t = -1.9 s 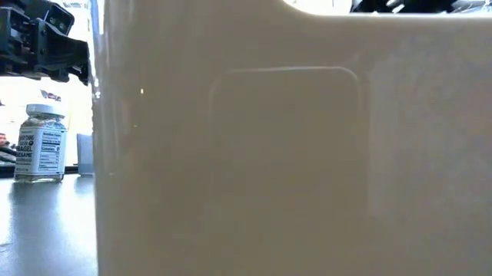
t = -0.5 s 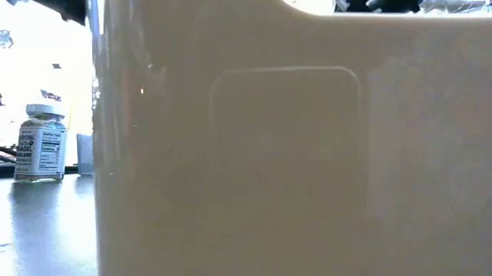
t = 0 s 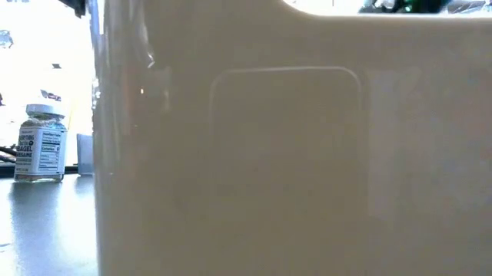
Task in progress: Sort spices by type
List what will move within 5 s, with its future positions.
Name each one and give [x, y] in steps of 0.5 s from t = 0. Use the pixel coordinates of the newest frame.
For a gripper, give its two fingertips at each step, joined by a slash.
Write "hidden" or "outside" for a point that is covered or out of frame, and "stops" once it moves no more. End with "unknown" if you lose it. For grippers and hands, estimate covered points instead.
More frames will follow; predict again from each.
left gripper: [80, 18]/[100, 17] [80, 18]/[100, 17] [84, 24]/[104, 23] stops

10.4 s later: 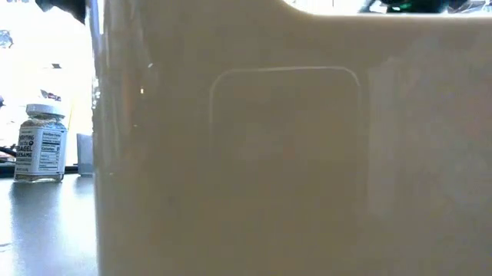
left gripper: [85, 26]/[106, 25] outside [86, 69]/[123, 78] [43, 84]/[84, 95] [24, 99]/[71, 109] [21, 109]/[70, 117] [21, 118]/[71, 125] [21, 127]/[71, 133] [21, 128]/[68, 133] [21, 128]/[65, 133] [22, 128]/[62, 133]

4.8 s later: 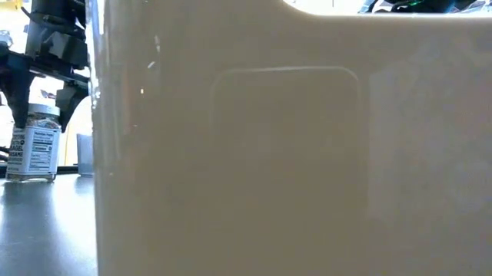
bagel seasoning jar with white lid: [35, 143] [34, 143] [55, 143] hidden hidden hidden hidden hidden hidden hidden hidden
left gripper: [21, 128]/[63, 133] [23, 128]/[61, 133] [75, 126]/[85, 131] [114, 124]/[95, 130] outside outside outside outside outside outside outside

